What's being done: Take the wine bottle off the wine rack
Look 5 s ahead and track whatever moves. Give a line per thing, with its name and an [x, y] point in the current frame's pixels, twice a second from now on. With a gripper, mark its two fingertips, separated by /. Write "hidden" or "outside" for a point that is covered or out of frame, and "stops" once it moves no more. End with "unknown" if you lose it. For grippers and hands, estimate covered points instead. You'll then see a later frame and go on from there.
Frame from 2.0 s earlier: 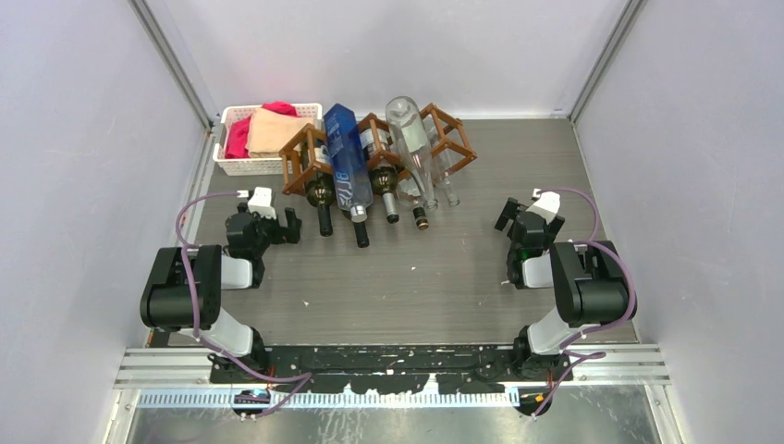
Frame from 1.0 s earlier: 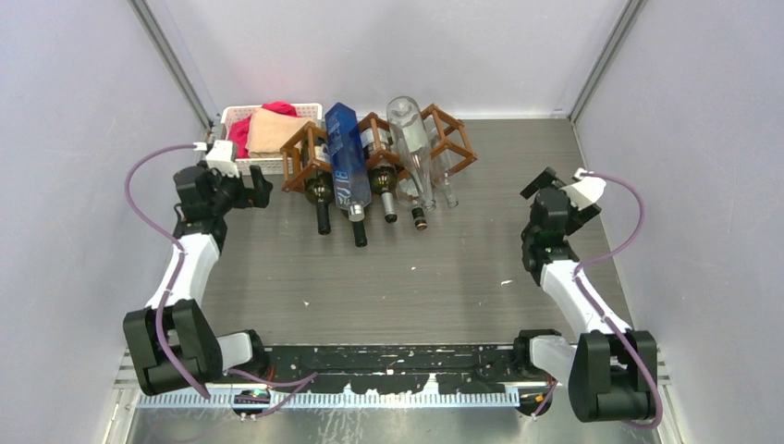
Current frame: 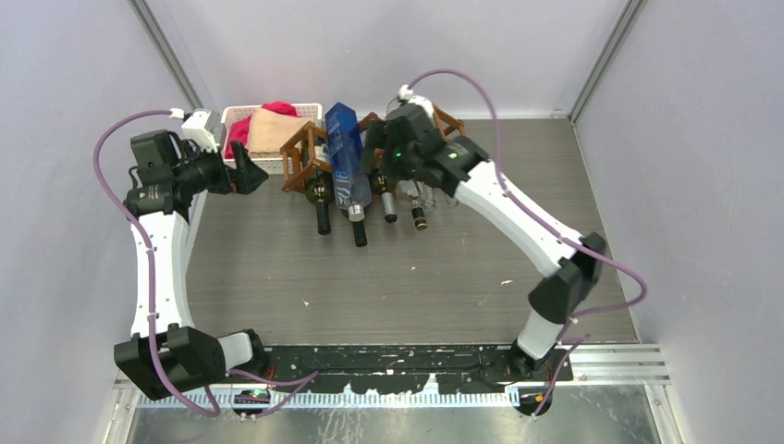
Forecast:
blue square bottle: [348, 161] [348, 161] [348, 161] [350, 162] [357, 173] [361, 177] [371, 201] [364, 216] [358, 232] [352, 234] [348, 222]
robot's left gripper: [235, 171]/[266, 173] [243, 179]/[273, 184] [251, 182]/[280, 190] [257, 177]/[285, 193] [271, 166]/[294, 201] [311, 170]/[321, 214] [364, 164]/[366, 208] [360, 189]/[356, 226] [352, 209]/[349, 236] [346, 218]/[348, 247] [348, 223]/[357, 248]
robot's right gripper: [364, 164]/[401, 169] [338, 179]/[374, 184] [337, 180]/[363, 184] [339, 179]/[364, 183] [351, 178]/[375, 185] [359, 181]/[382, 189] [370, 198]/[393, 205] [363, 217]/[385, 221] [356, 231]/[377, 232] [349, 212]/[377, 207] [400, 189]/[425, 169]

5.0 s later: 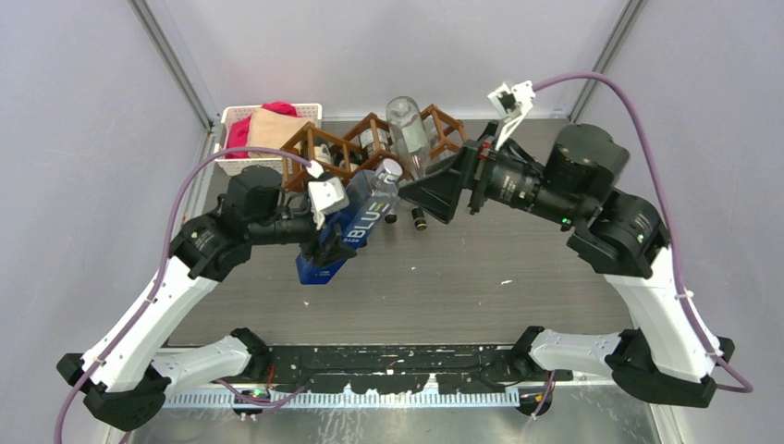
blue square bottle: [348, 223] [355, 210] [353, 212] [416, 177] [489, 128] [494, 124] [509, 118] [490, 126] [485, 119] stops
robot's left gripper: [347, 224]/[356, 249] [363, 218]/[369, 240] [366, 227]/[367, 246] [326, 158]/[348, 180] [302, 174]/[331, 194] [299, 176]/[328, 197] [298, 177]/[326, 197] [302, 177]/[329, 197] [302, 177]/[328, 195] [298, 173]/[325, 188] [302, 166]/[316, 179]
robot's right gripper: [399, 188]/[424, 169] [363, 205]/[383, 183] [340, 198]/[351, 182] [381, 176]/[407, 164] [481, 105]/[513, 107] [499, 99]/[530, 104] [508, 97]/[535, 101] [486, 111]/[510, 114] [480, 107]/[503, 111] [474, 103]/[508, 109] [479, 95]/[515, 104]

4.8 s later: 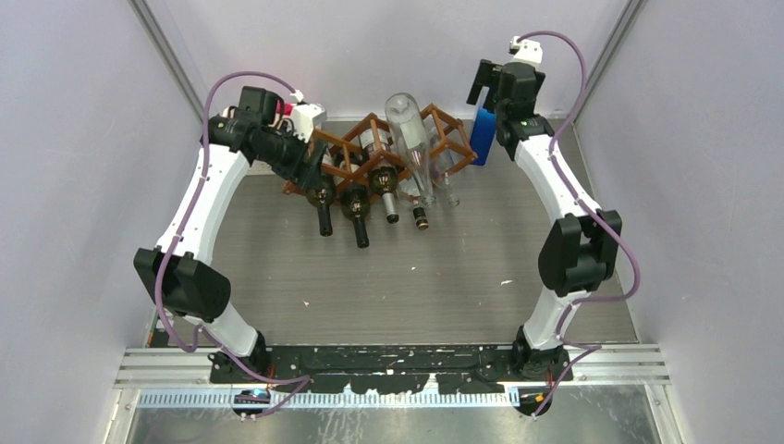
large clear glass bottle: [412, 145] [412, 143] [413, 141] [412, 139] [399, 146] [387, 159] [378, 165] [367, 165] [360, 159] stops
dark wine bottle with cream label: [320, 184] [322, 186] [323, 188] [325, 190] [316, 205] [299, 215] [285, 211] [274, 206] stops
wooden wine rack: [379, 150] [379, 150] [379, 151] [377, 151] [367, 161] [357, 172] [348, 174] [340, 172] [331, 168] stops
dark wine bottle with black neck: [354, 199] [356, 199] [358, 200] [358, 200] [349, 212] [335, 222] [322, 222] [312, 218] stops
wine bottle with silver neck: [382, 174] [383, 174] [384, 173] [384, 173] [373, 182] [359, 194] [348, 197] [338, 194] [332, 191] stops
clear bottle with black and gold cap: [410, 189] [412, 188] [413, 186] [413, 184] [403, 190] [391, 204] [381, 210] [371, 208] [366, 202] stops
slim clear glass bottle: [441, 169] [442, 167] [443, 164] [442, 161] [431, 166] [420, 181] [409, 190] [398, 190] [392, 183] stops
robot's left gripper: [301, 171]/[321, 184] [304, 169]/[312, 179] [307, 173]/[311, 180] [312, 179]/[312, 180] [304, 192]/[304, 193] [283, 208]/[284, 210] [271, 199]/[271, 201] [255, 193]/[256, 194] [238, 190]/[251, 208] [233, 171]/[256, 204] [243, 159]/[270, 188]
robot's right gripper: [478, 89]/[514, 96] [472, 112]/[509, 121] [442, 132]/[478, 137] [423, 125]/[457, 130] [422, 121]/[456, 125] [413, 128]/[447, 131] [394, 139]/[420, 142] [383, 143]/[390, 144] [369, 125]/[397, 128] [383, 117]/[420, 119] [353, 205]/[389, 197]

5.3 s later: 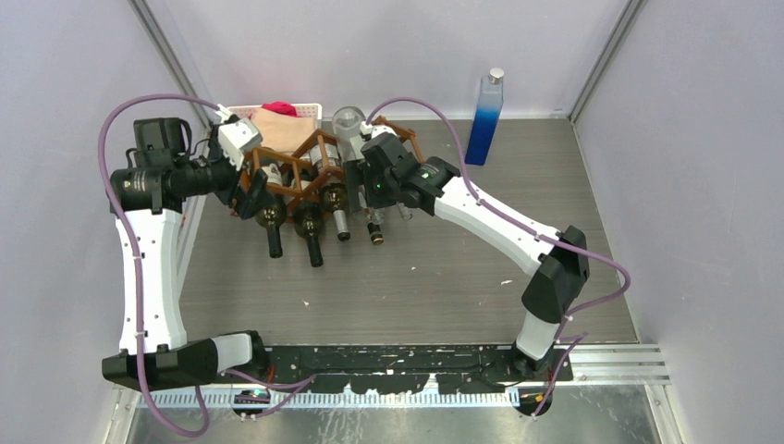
large clear glass bottle: [360, 159] [359, 157] [361, 166] [360, 178] [352, 188] [344, 213] [344, 221] [341, 205] [336, 176] [328, 154] [329, 158]
robot's left gripper: [250, 168]/[276, 198] [262, 182]/[285, 214] [272, 179]/[293, 214] [297, 167]/[310, 210] [321, 157]/[324, 201] [332, 178]/[324, 216] [329, 183]/[322, 217] [327, 163]/[332, 194] [310, 135]/[328, 165] [295, 127]/[322, 163] [313, 166]/[333, 204]
robot's right gripper: [350, 203]/[383, 196] [358, 200]/[373, 198] [364, 207]/[378, 206] [363, 212]/[376, 214] [360, 227]/[372, 228] [357, 257]/[369, 254] [355, 262]/[369, 256] [352, 243]/[379, 222] [379, 195]/[407, 171] [375, 201]/[399, 164] [322, 175]/[347, 142]

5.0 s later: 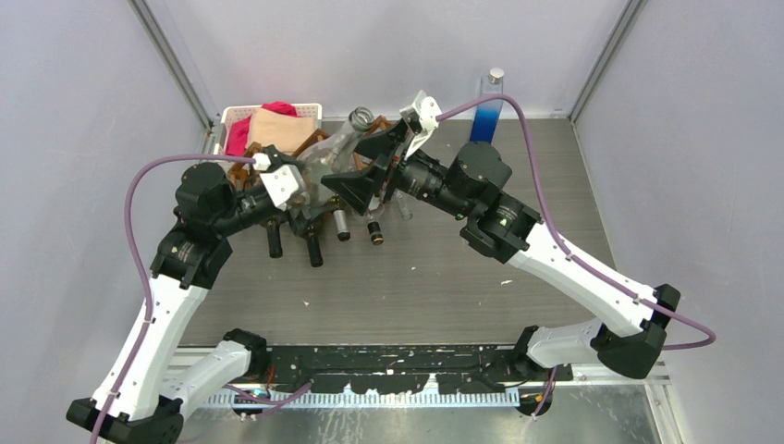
large clear glass bottle: [328, 157] [332, 176] [372, 193] [474, 184] [477, 162] [462, 152] [447, 142] [441, 139] stops
robot's left gripper: [312, 164]/[333, 201] [317, 186]/[333, 223] [313, 168]/[331, 209] [297, 161]/[323, 189] [277, 161]/[309, 185] [274, 160]/[307, 185] [277, 160]/[309, 187] stops
robot's right gripper: [323, 177]/[347, 144] [326, 138]/[337, 127] [374, 151]/[389, 144] [470, 134]/[488, 132] [478, 110]/[493, 111] [452, 108]/[465, 108] [444, 98]/[457, 99] [439, 99]/[452, 99] [433, 101]/[445, 100] [431, 100]/[443, 98] [426, 86]/[462, 81]

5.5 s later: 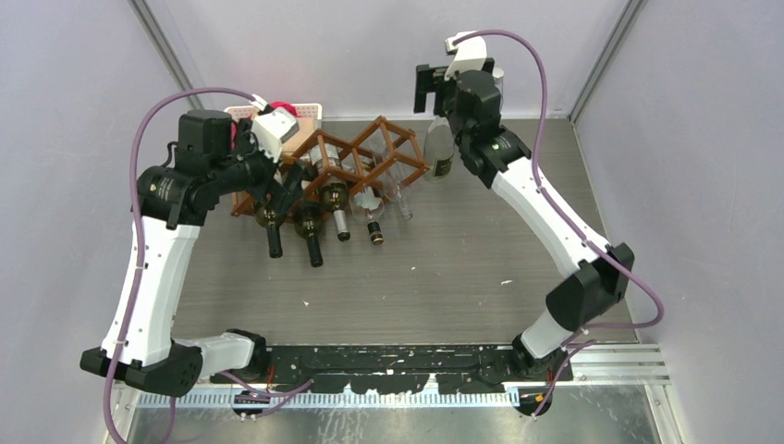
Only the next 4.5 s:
dark wine bottle with cream label: [271, 207] [271, 207] [271, 207] [271, 207] [271, 207] [271, 207] [272, 213] [278, 229] [280, 254] [274, 281]
robot's left gripper: [270, 163]/[303, 191] [200, 144]/[243, 157] [174, 160]/[221, 168] [182, 175]/[226, 182] [195, 177]/[236, 185] [197, 175]/[238, 186] [206, 186]/[244, 199] [215, 199]/[249, 217] [232, 192]/[262, 216] [249, 202]/[271, 237]
robot's right gripper: [420, 85]/[461, 80] [357, 161]/[399, 152] [295, 202]/[336, 192] [280, 234]/[317, 226] [266, 243]/[298, 238] [266, 237]/[283, 235] [268, 240]/[280, 240] [277, 263]/[289, 262] [289, 279]/[302, 278] [297, 295]/[309, 294]

